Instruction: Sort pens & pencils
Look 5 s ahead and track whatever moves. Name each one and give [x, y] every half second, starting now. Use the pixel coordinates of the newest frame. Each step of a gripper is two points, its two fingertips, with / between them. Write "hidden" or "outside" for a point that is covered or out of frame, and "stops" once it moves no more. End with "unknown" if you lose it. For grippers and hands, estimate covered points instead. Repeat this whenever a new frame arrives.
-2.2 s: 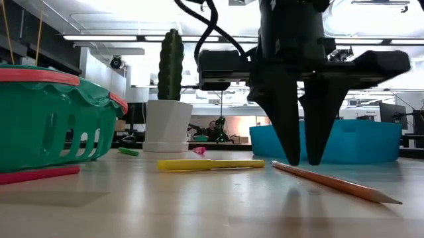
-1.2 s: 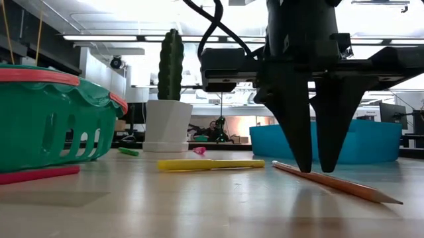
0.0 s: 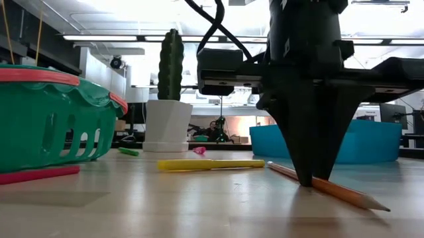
orange wooden pencil: [328, 186] [291, 132] [256, 84] [245, 62] [246, 45] [250, 36] hidden hidden hidden [333, 71] [321, 98]
robot's right gripper: [315, 185]/[319, 185] [278, 130]/[279, 130] [258, 64]/[259, 64] [247, 66]/[248, 66] [249, 49]/[249, 49] [260, 20]/[260, 20] outside outside [349, 20]/[349, 20] [335, 73]/[335, 74] [322, 104]/[322, 104]

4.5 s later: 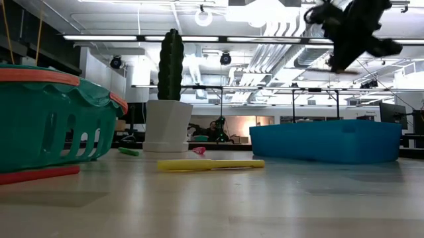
orange wooden pencil: [333, 71] [321, 98] [314, 114] hidden hidden hidden hidden hidden hidden hidden hidden
robot's right gripper: [335, 73]/[335, 74] [322, 104]/[322, 104] [310, 122]/[316, 125] [294, 105]/[300, 109] [261, 59]/[265, 65] [266, 39]/[270, 47] [267, 37]/[272, 45] [265, 40]/[270, 47] [267, 34]/[272, 42] stops

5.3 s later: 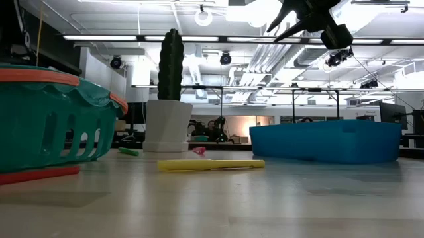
robot's right gripper: [268, 33]/[273, 41] [271, 36]/[276, 44] [273, 39]/[279, 46] [273, 39]/[279, 46] [279, 45]/[286, 52] [280, 50]/[286, 56] [277, 47]/[284, 54] [273, 44]/[280, 51] stops

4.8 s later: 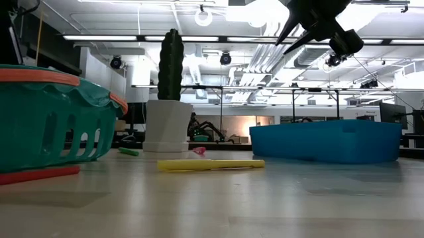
robot's right gripper: [276, 46]/[283, 53] [266, 36]/[272, 44] [244, 27]/[249, 36] [220, 31]/[224, 40] [219, 30]/[223, 39] [218, 29]/[223, 38] [219, 28]/[223, 37] [218, 27]/[223, 36] [218, 23]/[223, 33] [218, 21]/[223, 31] [219, 19]/[223, 30]

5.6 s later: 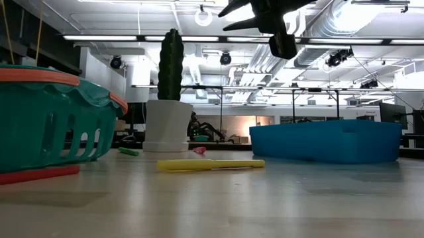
robot's right gripper: [219, 17]/[223, 28] [219, 18]/[223, 28] [219, 19]/[222, 30] [216, 13]/[219, 24] outside/[215, 9] [202, 27]/[206, 38] [191, 73]/[195, 80] [212, 113]/[213, 117] [215, 129]/[215, 131] [224, 140]/[224, 142] [230, 149]/[230, 150]

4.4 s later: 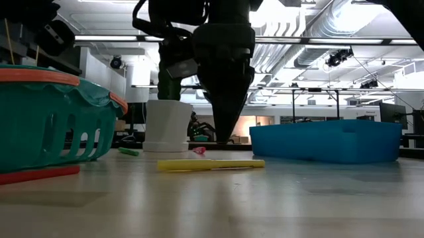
robot's left gripper: outside outside outside outside outside outside outside outside outside [166, 34]/[164, 30] [187, 63]/[185, 53]
robot's right gripper: [224, 140]/[224, 142] [229, 148]/[229, 149] [227, 149]/[227, 150] [227, 149]/[227, 150] [176, 125]/[180, 129] outside outside outside outside outside outside

